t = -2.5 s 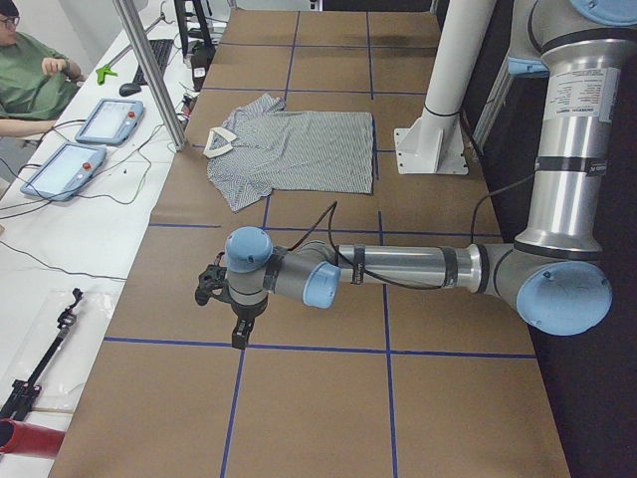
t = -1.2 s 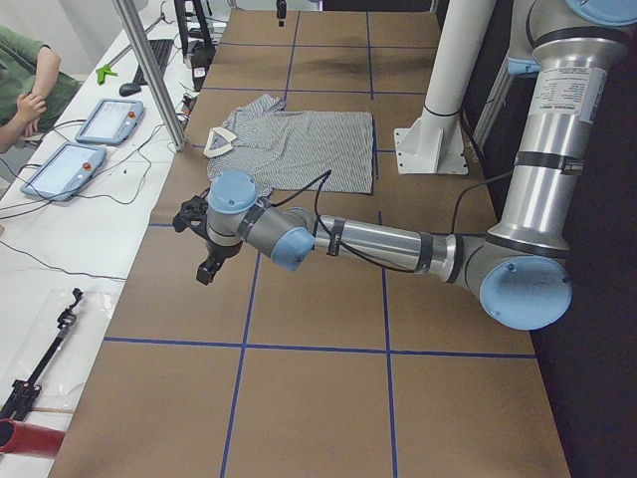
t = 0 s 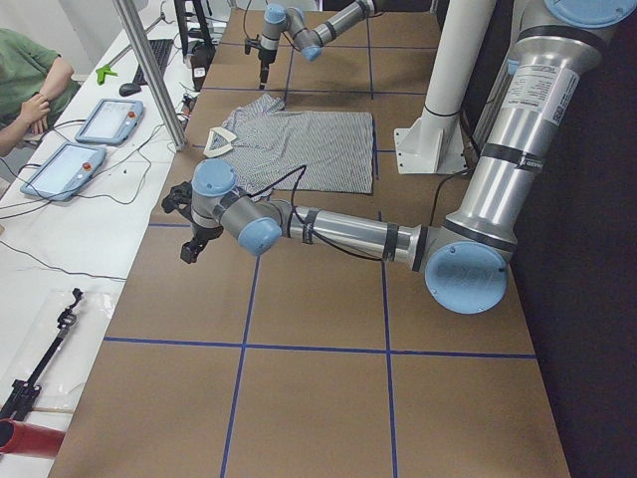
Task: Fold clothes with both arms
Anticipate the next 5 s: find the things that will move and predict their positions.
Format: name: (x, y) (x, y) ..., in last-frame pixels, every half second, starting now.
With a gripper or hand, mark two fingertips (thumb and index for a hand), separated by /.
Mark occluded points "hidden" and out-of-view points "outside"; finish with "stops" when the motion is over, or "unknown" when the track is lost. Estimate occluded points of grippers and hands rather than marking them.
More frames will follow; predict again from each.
hand on the right: (35, 118)/(36, 132) (35, 119)/(36, 133) (36, 120)/(36, 134) (36, 120)/(36, 134) (35, 121)/(35, 134) (35, 122)/(35, 134) (35, 122)/(35, 134) (35, 122)/(35, 134) (35, 121)/(35, 134) (25, 95)/(22, 99) (15, 68)/(10, 64)
robot's left gripper: (193, 260)/(215, 237) (193, 260)/(215, 237) (193, 258)/(215, 235) (192, 256)/(214, 234) (191, 254)/(213, 232) (191, 253)/(213, 230) (190, 253)/(212, 230) (190, 253)/(212, 230) (189, 251)/(211, 228) (187, 248)/(209, 225) (186, 242)/(207, 219)
robot's right gripper: (262, 90)/(262, 80) (264, 97)/(264, 87) (265, 100)/(265, 90) (265, 100)/(265, 92) (265, 97)/(265, 97) (262, 95)/(262, 95) (253, 101)/(253, 101) (239, 118)/(239, 118) (242, 126)/(242, 121) (251, 114)/(251, 103) (260, 108)/(262, 99)

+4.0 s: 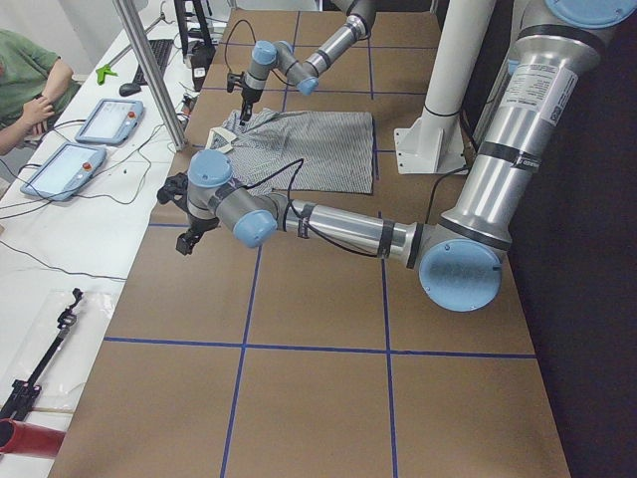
hand on the right: (35, 122)/(35, 134) (25, 95)/(22, 100) (15, 68)/(10, 65) (10, 55)/(4, 48) stops
robot's left gripper: (189, 251)/(211, 228) (187, 248)/(209, 225) (186, 242)/(207, 219) (185, 241)/(207, 218) (184, 240)/(206, 217) (184, 239)/(206, 217) (184, 239)/(206, 217) (184, 240)/(205, 217) (184, 239)/(205, 216) (184, 239)/(205, 216) (185, 234)/(202, 210)
robot's right gripper: (242, 126)/(242, 121) (251, 114)/(251, 103) (260, 108)/(262, 99) (264, 115)/(266, 105) (264, 117)/(265, 112) (263, 116)/(263, 113) (264, 118)/(264, 115) (266, 119)/(266, 118) (271, 121)/(271, 121) (282, 130)/(281, 125) (276, 123)/(276, 114)

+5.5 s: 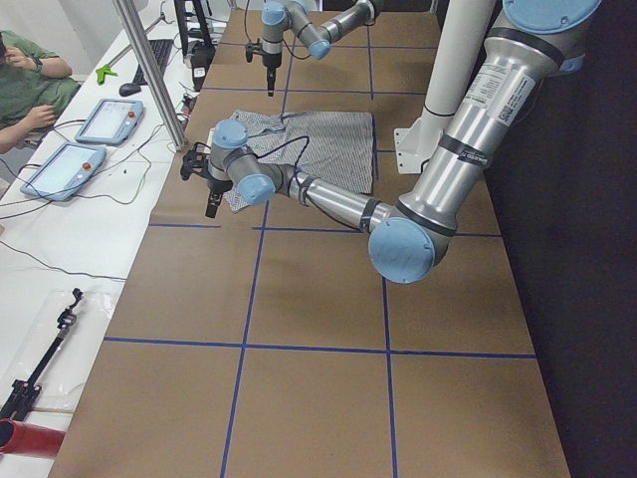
hand on the right: (11, 57)/(6, 50) (14, 57)/(9, 51) (18, 57)/(12, 52) (21, 58)/(15, 54) (19, 56)/(13, 51) (16, 53)/(11, 49) (14, 51)/(9, 46) (14, 49)/(10, 44) (15, 47)/(10, 41) (17, 46)/(12, 39) (19, 45)/(14, 37)
robot's left gripper: (212, 216)/(219, 193) (229, 205)/(234, 185) (230, 208)/(235, 189) (231, 213)/(236, 195) (234, 214)/(239, 197) (235, 210)/(238, 199) (237, 196)/(237, 195) (240, 164)/(240, 164) (242, 155)/(242, 155) (246, 152)/(246, 139) (270, 161)/(271, 140)
robot's right gripper: (271, 96)/(271, 83) (273, 67)/(269, 54) (276, 64)/(271, 53) (276, 64)/(272, 54) (276, 64)/(272, 54) (276, 64)/(272, 54) (276, 64)/(272, 54) (276, 65)/(273, 54) (276, 64)/(273, 54) (277, 64)/(274, 53) (286, 68)/(286, 56)

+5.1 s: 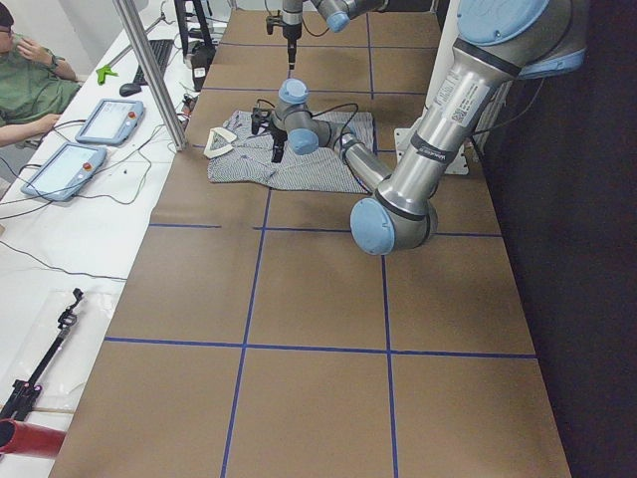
hand on the left: (55, 116)/(61, 118) (55, 116)/(61, 118) (55, 116)/(61, 118) (55, 116)/(61, 118) (54, 119)/(59, 122) (60, 104)/(65, 104) (66, 87)/(72, 84) (71, 77)/(77, 73) (71, 81)/(77, 79) (70, 85)/(76, 86) (67, 93)/(73, 93)
hand on the right: (20, 45)/(14, 37) (33, 45)/(27, 37) (49, 46)/(44, 38) (102, 47)/(107, 44) (105, 49)/(111, 44) outside outside outside outside (47, 14)/(42, 5) (60, 17)/(60, 8)
robot's left gripper: (274, 162)/(276, 141) (300, 172)/(301, 151) (306, 174)/(308, 153) (307, 173)/(308, 152) (307, 173)/(308, 152) (307, 173)/(308, 152) (307, 172)/(309, 151) (307, 172)/(308, 151) (324, 174)/(321, 153) (358, 183)/(350, 165) (367, 193)/(358, 175)
robot's right gripper: (292, 70)/(292, 59) (328, 95)/(330, 83) (351, 113)/(352, 101) (357, 118)/(358, 105) (362, 119)/(362, 105) (365, 119)/(366, 107) (366, 118)/(366, 110) (366, 115)/(366, 115) stops

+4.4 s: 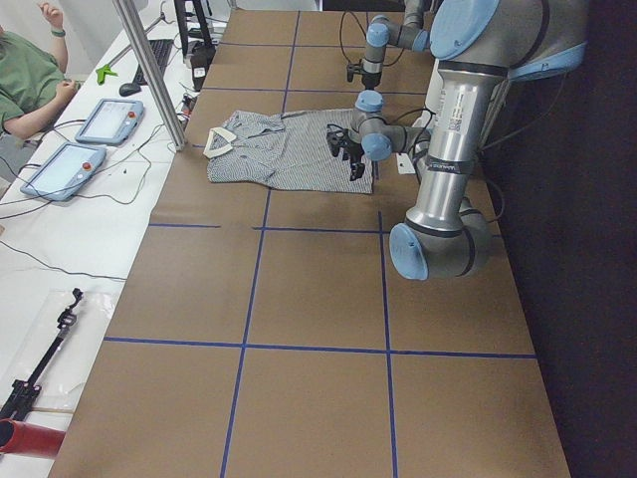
striped polo shirt: (291, 150) (291, 150) (291, 150) (291, 150) (291, 150) (292, 148) (300, 148) (310, 149) (313, 150) (300, 151) (293, 151)
hand on the left: (71, 84)/(77, 85) (67, 92)/(74, 92) (64, 100)/(71, 99) (62, 106)/(68, 105) stops
hand on the right: (45, 13)/(39, 5) (58, 16)/(56, 8) (71, 19)/(74, 11) (65, 26)/(69, 17) (10, 40)/(3, 33) stops
robot's left gripper: (354, 181)/(347, 162) (366, 192)/(357, 174) (369, 196)/(361, 180) (369, 196)/(362, 183) (365, 189)/(365, 188) (367, 179)/(367, 179) (391, 161)/(391, 161) (408, 153)/(408, 153) (381, 154)/(381, 154) (341, 156)/(341, 156) (298, 162)/(298, 162)
robot's right gripper: (366, 111)/(366, 111) (367, 112)/(366, 111) (367, 112)/(367, 112) (367, 112)/(367, 111) (367, 111)/(367, 111) (369, 108)/(369, 108) (377, 95)/(377, 95) (389, 87)/(389, 87) (361, 91)/(361, 91) (320, 89)/(320, 88) (288, 95)/(288, 95)

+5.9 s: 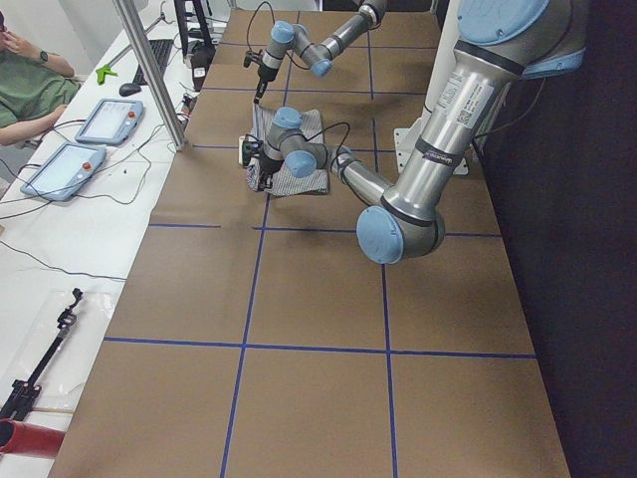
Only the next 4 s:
hand on the right: (10, 42)/(4, 33) (26, 40)/(21, 32) (42, 39)/(37, 31) (42, 37)/(37, 29) (39, 34)/(33, 26) (35, 25)/(29, 17) (31, 12)/(24, 5) (28, 22)/(23, 15) (25, 34)/(22, 26)
robot's left gripper: (260, 190)/(260, 190) (255, 185)/(255, 185) (255, 181)/(255, 181) (255, 184)/(255, 170) (261, 171)/(260, 151) (262, 167)/(262, 147) stops
robot's right gripper: (256, 104)/(256, 103) (253, 105)/(253, 105) (256, 107)/(256, 107) (267, 104)/(268, 98) (293, 96)/(298, 89) (310, 113)/(313, 104) (315, 119)/(318, 111) (316, 118)/(317, 116) (322, 110)/(323, 110)

